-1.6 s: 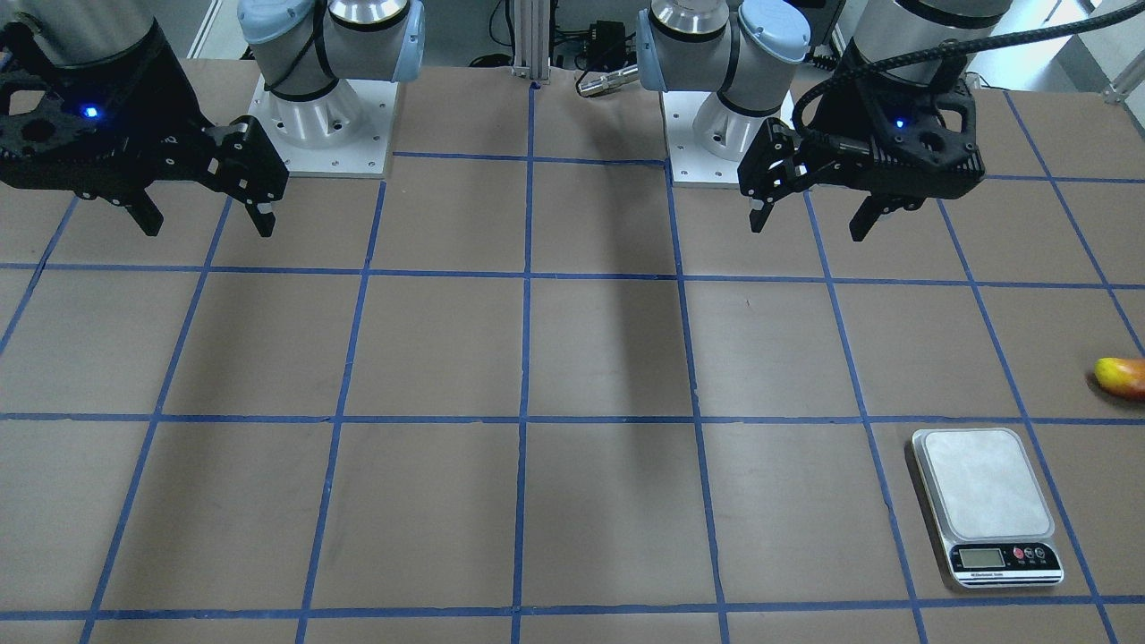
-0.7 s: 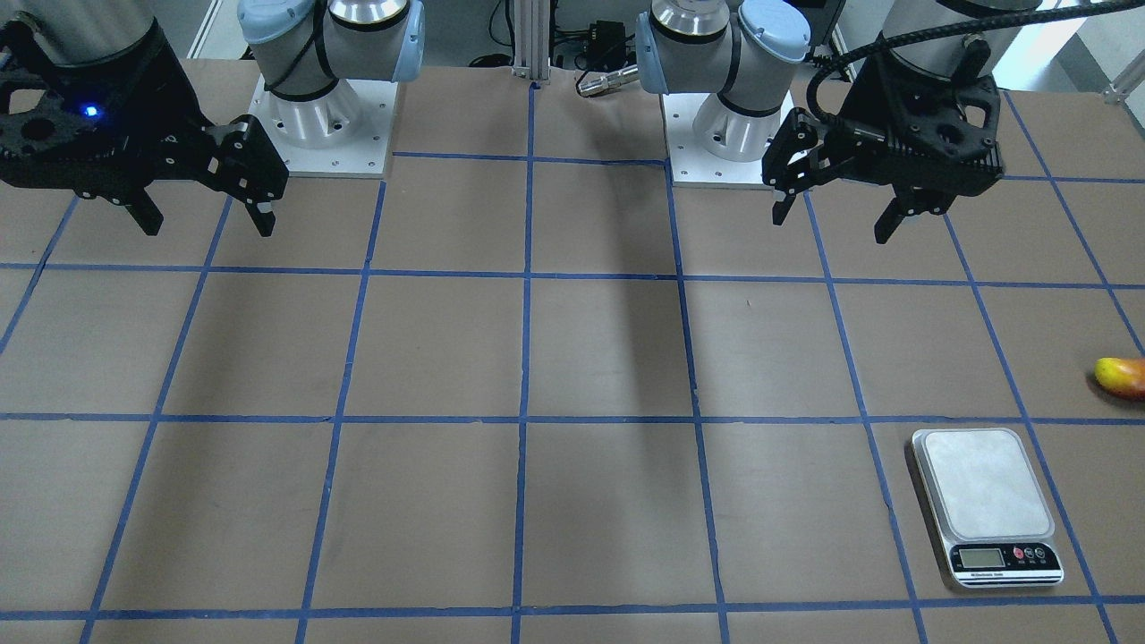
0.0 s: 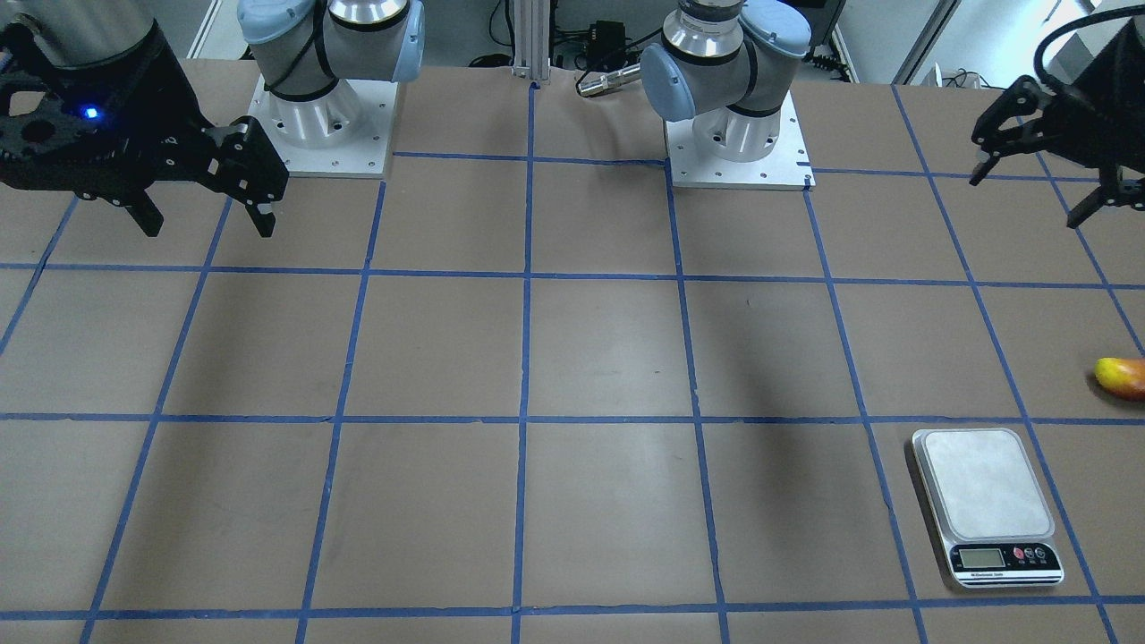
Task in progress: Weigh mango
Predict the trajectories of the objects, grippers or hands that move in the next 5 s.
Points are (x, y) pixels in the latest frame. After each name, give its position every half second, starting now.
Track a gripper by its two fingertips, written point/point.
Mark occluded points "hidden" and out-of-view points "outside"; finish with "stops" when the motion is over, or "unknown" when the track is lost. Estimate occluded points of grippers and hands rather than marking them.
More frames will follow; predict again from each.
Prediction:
robot's left gripper: (1065, 220)/(976, 182) outside/(1088, 196) outside outside outside outside outside outside/(1132, 354) outside/(1126, 362) (1143, 415)/(1122, 364) (1140, 418)/(1119, 370)

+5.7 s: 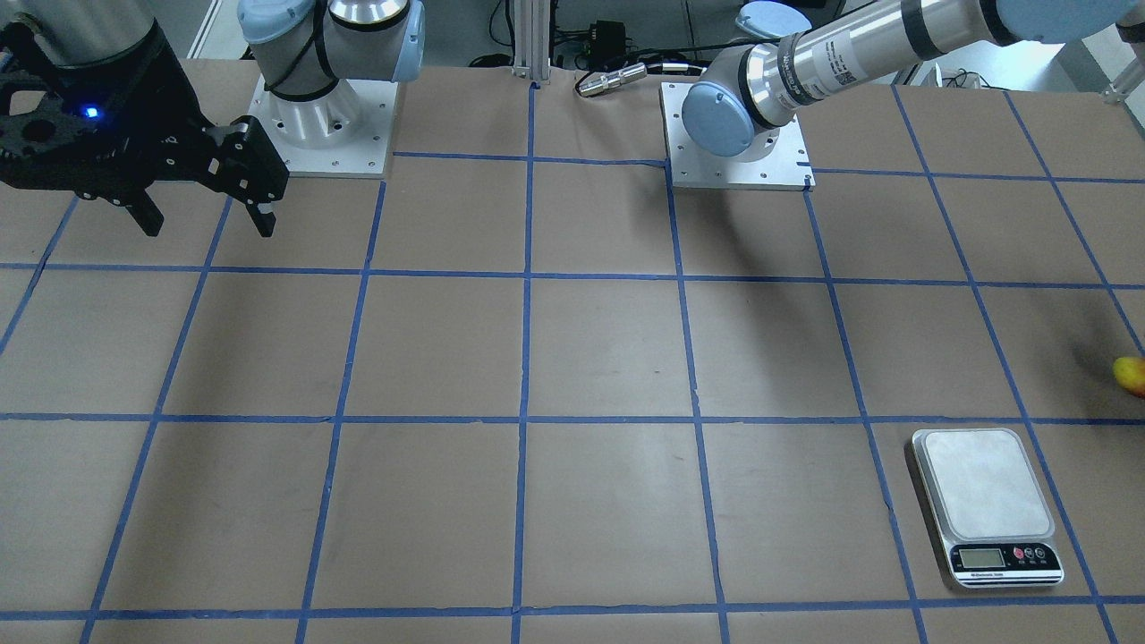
yellow-red mango: (1143, 377) (1135, 411) (1116, 441) (1072, 460) (1030, 478) (1022, 478) (1014, 479) stops
robot's left gripper: outside/(1137, 378) outside/(1140, 395) (1107, 481)/(1088, 439) (1043, 502)/(1024, 459) (1022, 508)/(1002, 465) (1006, 510)/(986, 468) (1001, 515)/(981, 471) (1028, 521)/(995, 455) (1071, 443)/(1029, 373) (1081, 299)/(1033, 231) (1053, 226)/(987, 168)

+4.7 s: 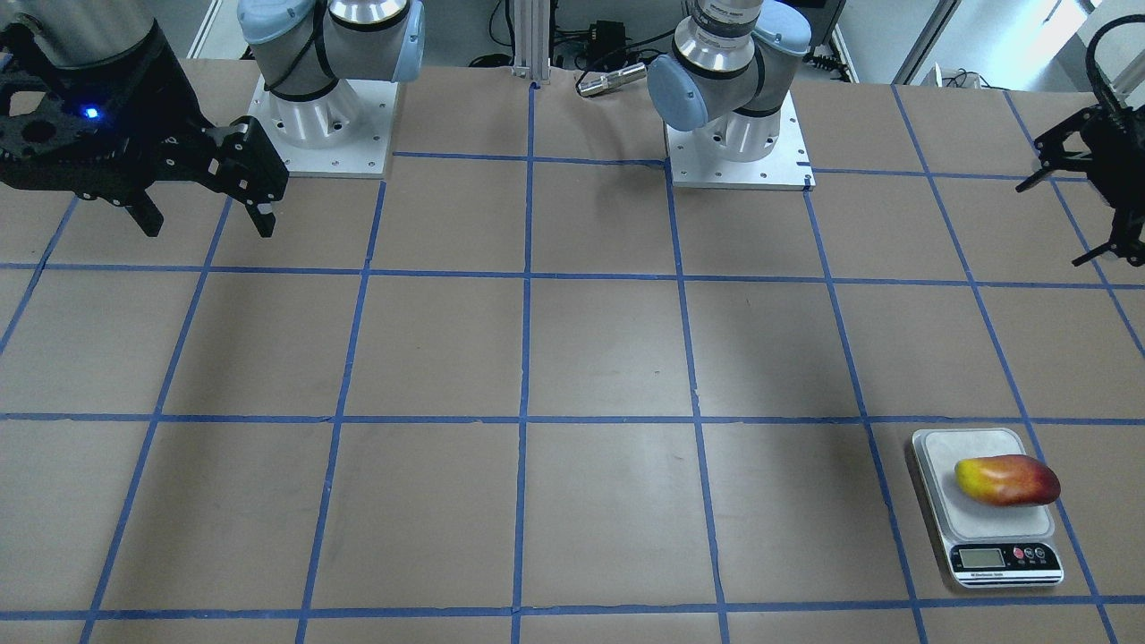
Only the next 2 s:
robot's left gripper: (1074, 264)/(1022, 197) (1033, 220)/(961, 167) (908, 211)/(827, 173) (821, 209)/(734, 192) (826, 237)/(735, 226)

